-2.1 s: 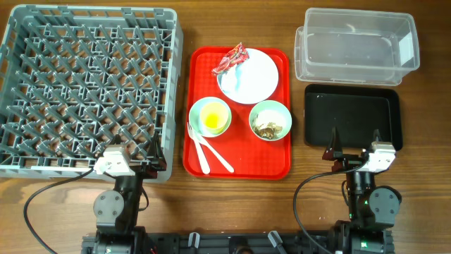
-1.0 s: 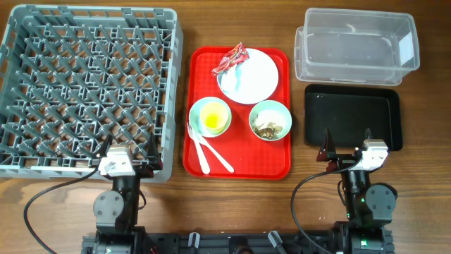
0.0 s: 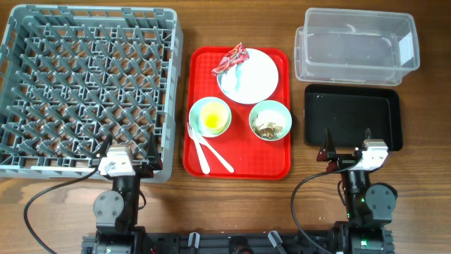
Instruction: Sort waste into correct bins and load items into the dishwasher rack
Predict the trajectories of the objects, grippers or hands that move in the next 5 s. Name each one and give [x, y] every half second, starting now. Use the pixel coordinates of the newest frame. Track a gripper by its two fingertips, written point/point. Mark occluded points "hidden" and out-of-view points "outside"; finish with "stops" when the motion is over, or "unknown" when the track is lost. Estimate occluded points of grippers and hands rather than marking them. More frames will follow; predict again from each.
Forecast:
robot's left gripper: [111, 135]/[150, 133] [111, 135]/[150, 133] [104, 134]/[143, 129] [113, 121]/[152, 117] [118, 127]/[156, 122] [108, 134]/[146, 124] stops
robot's right gripper: [328, 129]/[366, 129] [328, 128]/[365, 130] [323, 124]/[358, 124] [319, 107]/[354, 108] [317, 81]/[352, 80] [277, 76]/[311, 69] [236, 62]/[265, 55] [221, 71]/[244, 71] [222, 71]/[243, 73] [224, 77]/[241, 78] [234, 79]/[234, 79]

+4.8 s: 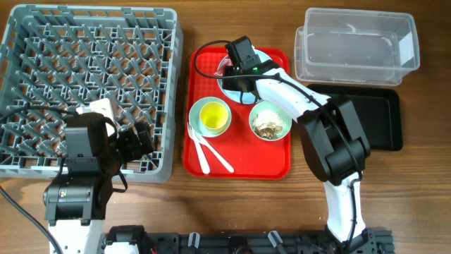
red wrapper: [233, 61] [234, 63] [234, 63] [234, 63] [234, 63] hidden hidden hidden hidden hidden [361, 57]
robot's right gripper: [231, 79]/[235, 79] [266, 44]/[266, 44] [345, 11]/[366, 16] [286, 21]/[310, 22] [216, 57]/[243, 56] [217, 70]/[239, 73] [222, 65]/[240, 70] [224, 65]/[240, 70] [232, 73]/[236, 74] [272, 45]/[273, 45] [347, 28]/[360, 32]

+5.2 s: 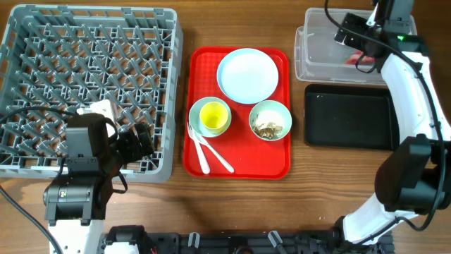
red wrapper: [361, 57] hidden [371, 54] [371, 56] [369, 57] stops
green bowl: [270, 121] [270, 121] [270, 121] [270, 121] [270, 121] [270, 122] [269, 125] [271, 128] [280, 120] [303, 106] [325, 92]
rice and food scraps: [268, 125] [268, 125] [268, 125] hidden hidden hidden [268, 130] [270, 132] [280, 124] [305, 111] [330, 99]
robot's right gripper: [342, 27]/[375, 39] [316, 68]/[347, 75] [267, 111]/[293, 107] [239, 124]/[254, 119] [242, 129]/[254, 126] [246, 132]/[251, 131] [250, 131]/[251, 131] [250, 131]/[251, 131] [261, 119]/[261, 119] [297, 89]/[297, 89] [317, 84]/[318, 84]

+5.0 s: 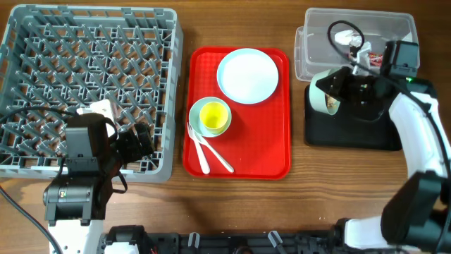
green bowl: [325, 92] [322, 91] [335, 89] [341, 89] [333, 89] [299, 100] [273, 117] [268, 123] stops
rice and food scraps: [330, 99] [329, 104] [338, 110] [342, 112] stops
robot's right gripper: [317, 84]/[318, 84] [322, 81]/[322, 81] [345, 78]/[345, 78] [361, 79]/[361, 79] [345, 78]/[345, 78] [294, 90]/[294, 90] [256, 122]/[256, 122] [247, 132]/[255, 130] [230, 107]/[247, 103] [223, 117]/[236, 115] [227, 117]/[227, 117]

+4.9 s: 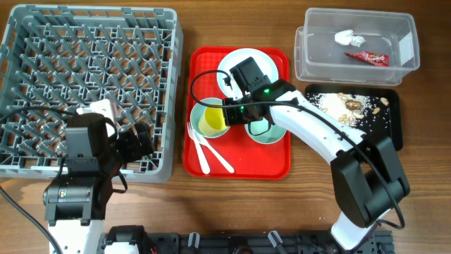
yellow cup: [214, 119] [225, 96] [226, 80] [221, 83] [221, 83] [218, 80] [192, 67] [146, 59] [123, 100] [99, 120] [101, 133]
robot's left gripper: [109, 137]/[146, 127] [125, 117]/[160, 111] [182, 78]/[198, 84] [220, 80]/[222, 94] [225, 84]/[225, 93] [225, 83]/[225, 90] [189, 67]/[191, 72] [139, 66]/[146, 63] [114, 112]/[127, 104] [87, 136]/[104, 125] [91, 139]/[107, 129]
robot's right gripper: [227, 117]/[227, 117] [242, 90]/[242, 90] [239, 78]/[239, 78] [235, 80]/[235, 80] [235, 81]/[235, 81] [233, 82]/[236, 80] [249, 71]/[254, 69] [265, 83]/[277, 85] [296, 95]/[316, 96] [310, 98]/[343, 98] [310, 98]/[345, 98]

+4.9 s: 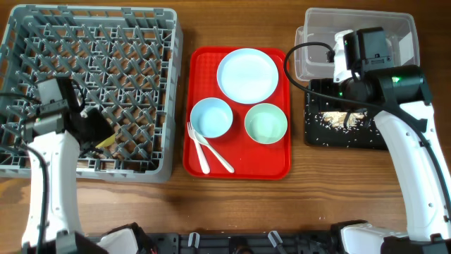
yellow cup: [101, 133] [104, 134] [107, 135] [106, 135] [108, 135] [102, 139] [96, 143] hidden hidden hidden hidden
robot's left gripper: [91, 140]/[107, 130] [92, 140]/[109, 129] [85, 145]/[117, 125] [105, 125]/[130, 112] [120, 125]/[121, 125] [95, 131]/[103, 126] [90, 133]/[102, 126] [133, 132]/[141, 128] [155, 134]/[158, 133] [162, 122]/[165, 121] [159, 120]/[170, 117]

